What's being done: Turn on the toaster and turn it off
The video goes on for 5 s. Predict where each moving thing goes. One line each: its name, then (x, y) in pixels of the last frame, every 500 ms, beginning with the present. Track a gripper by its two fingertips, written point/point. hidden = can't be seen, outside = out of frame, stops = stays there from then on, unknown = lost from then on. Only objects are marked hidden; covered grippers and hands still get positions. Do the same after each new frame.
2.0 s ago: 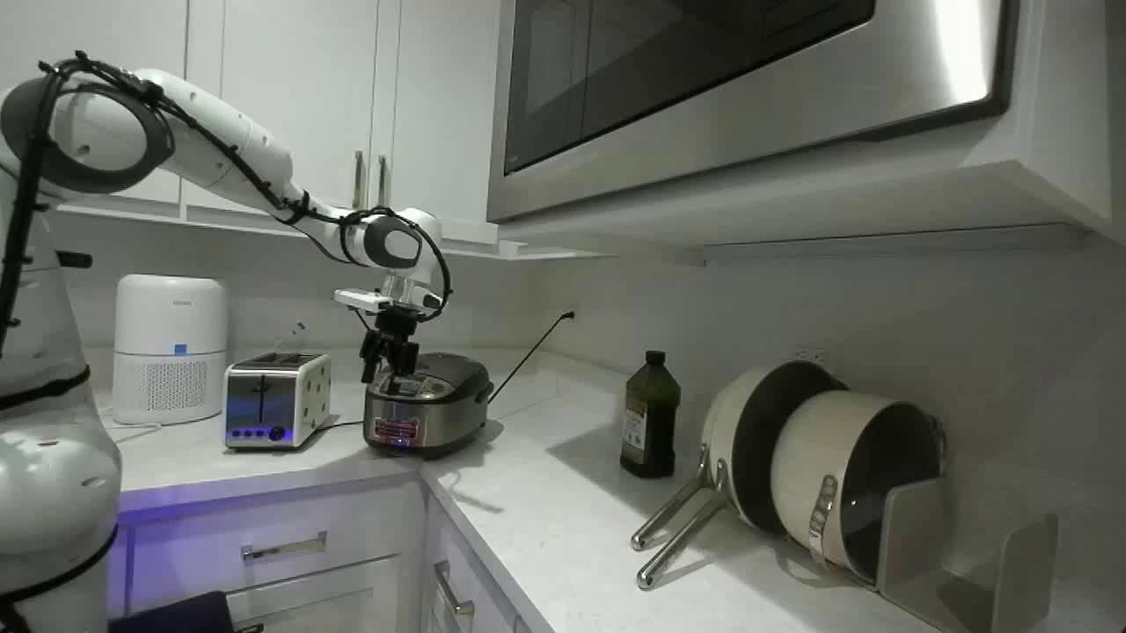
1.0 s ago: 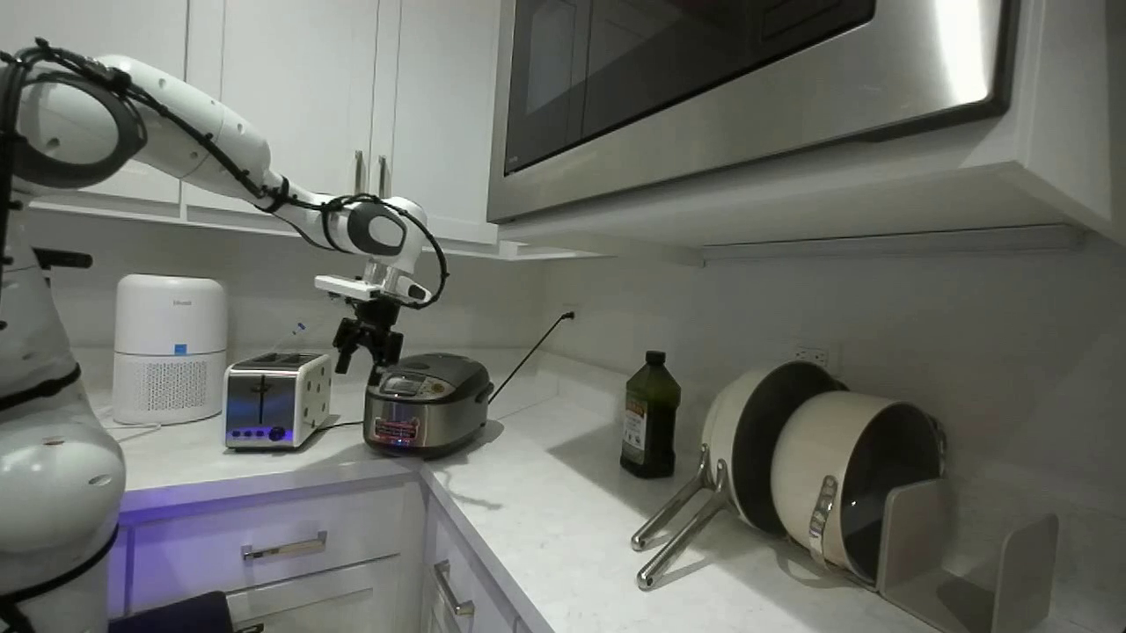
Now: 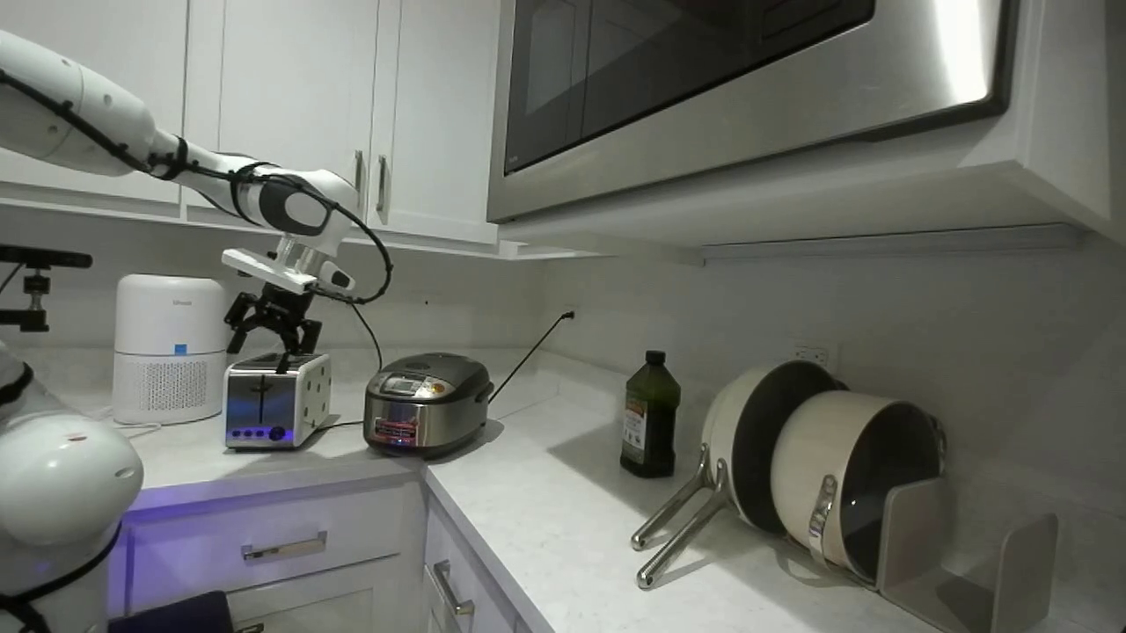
toaster lever: (260, 389) (260, 389) (260, 389) (260, 389) (260, 389) (260, 389) (260, 389) (260, 389) (260, 393) (260, 401) (259, 412)
gripper: (281, 373)/(236, 355) (263, 369)/(214, 352) (265, 358)/(219, 350) (254, 364)/(236, 361) (249, 364)/(249, 364) (252, 371)/(251, 371) (256, 378)/(255, 378) (264, 386)/(263, 385) (266, 390)/(266, 390) (267, 398)/(267, 398) (267, 411)/(267, 411)

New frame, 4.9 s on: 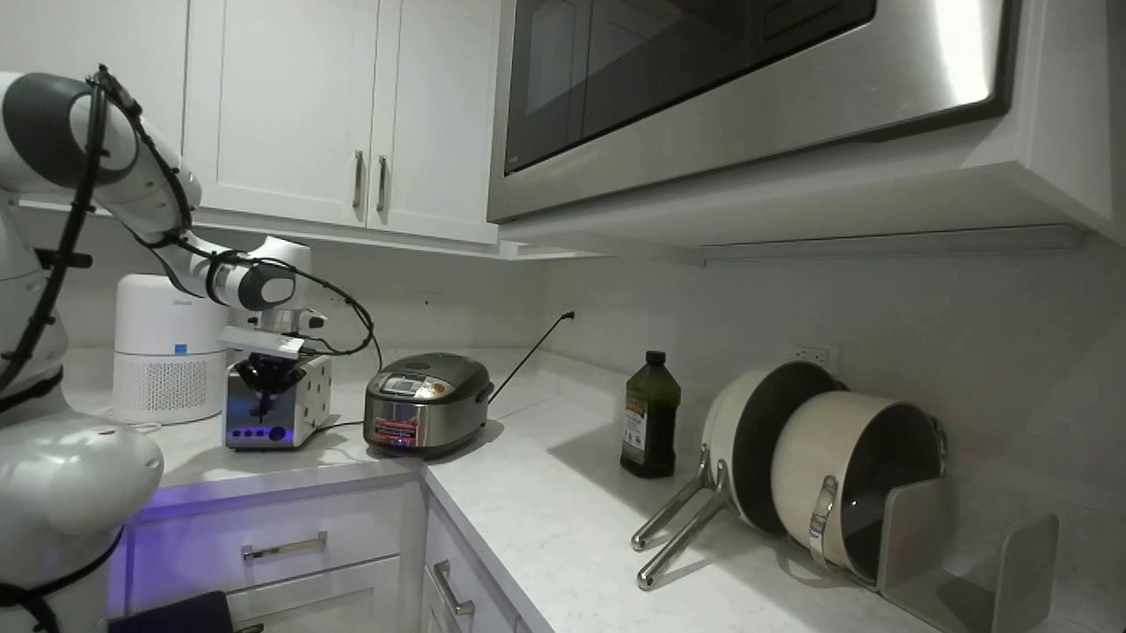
gripper: (267, 409)/(267, 409) (267, 418)/(267, 418) (266, 419)/(266, 419) (265, 423)/(265, 423) (266, 420)/(266, 420) (264, 395)/(264, 395) (270, 364)/(256, 362) (289, 335)/(251, 329) (287, 311)/(244, 304) (277, 312)/(233, 301) (248, 348)/(199, 328)

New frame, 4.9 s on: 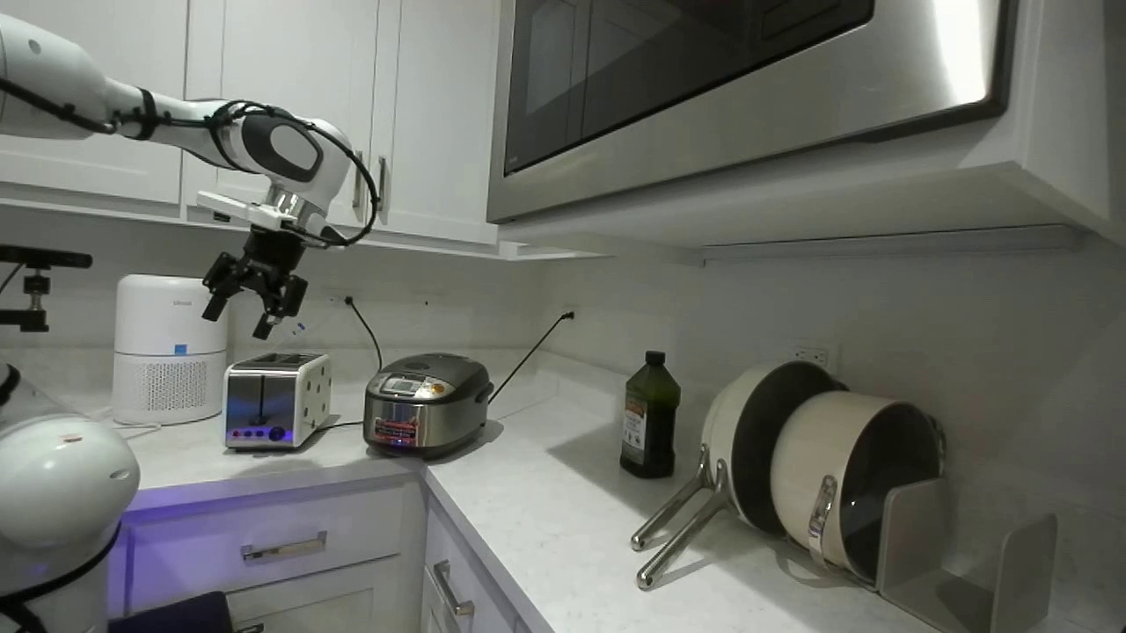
gripper: (260, 338)/(212, 321) (215, 367)/(164, 337) (193, 385)/(140, 355) (205, 391)/(148, 374) (209, 381)/(150, 374) (208, 396)/(160, 394) (210, 414)/(197, 413) (217, 418)/(216, 418) (208, 418)/(207, 418) (204, 413)/(203, 413) (215, 417)/(214, 417)

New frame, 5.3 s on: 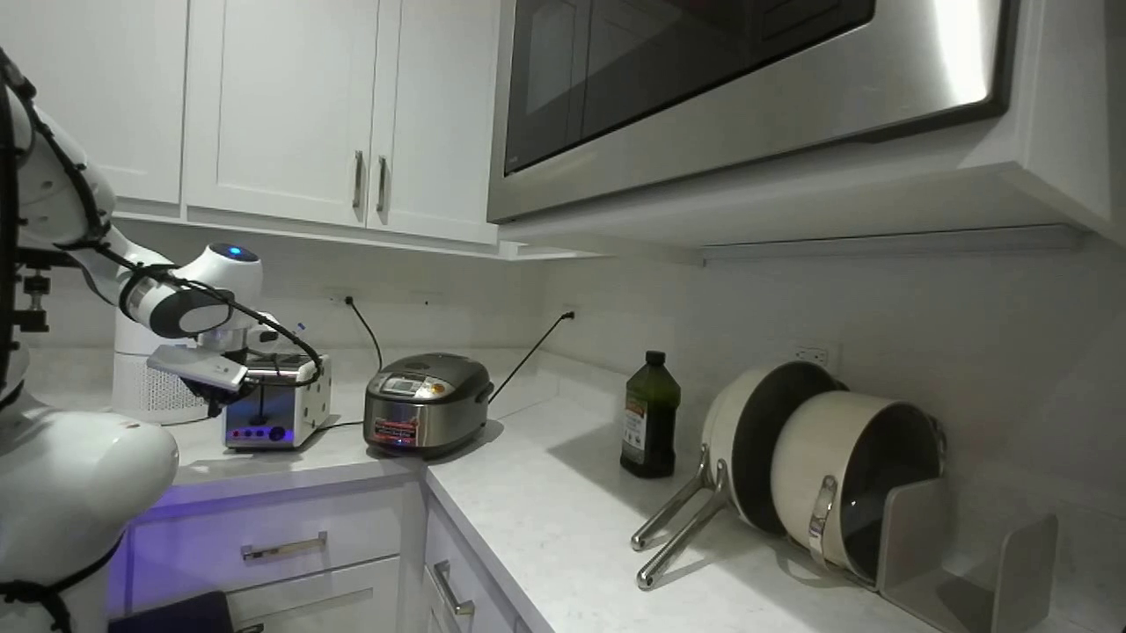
gripper: (217, 414)/(216, 414) (216, 408)/(216, 408) (241, 410)/(227, 405) (231, 432)/(193, 423) (190, 437)/(181, 435) (195, 420)/(194, 420) (207, 431)/(206, 431) (224, 442)/(224, 442) (233, 446)/(232, 446) stops

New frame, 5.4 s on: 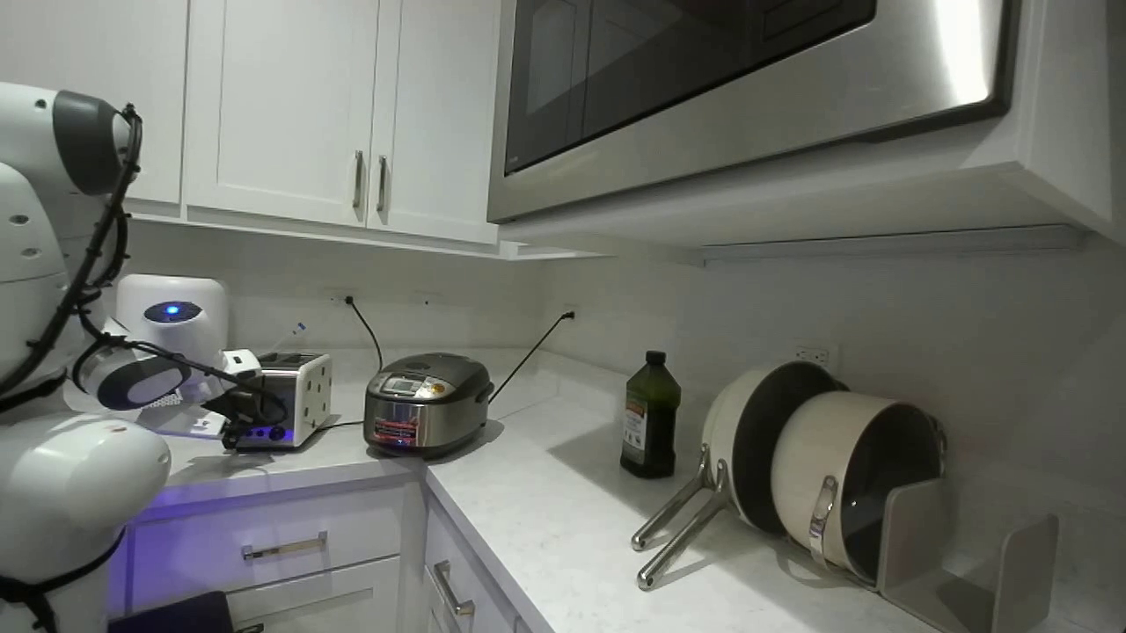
gripper: (234, 445)/(234, 445) (238, 442)/(238, 442) (243, 437)/(243, 437) (245, 437)/(244, 437) (244, 441)/(244, 441) (244, 445)/(243, 445) (245, 445)/(245, 445) (261, 444)/(260, 444) (255, 444)/(255, 444) (239, 438)/(239, 438) (229, 431)/(228, 431)

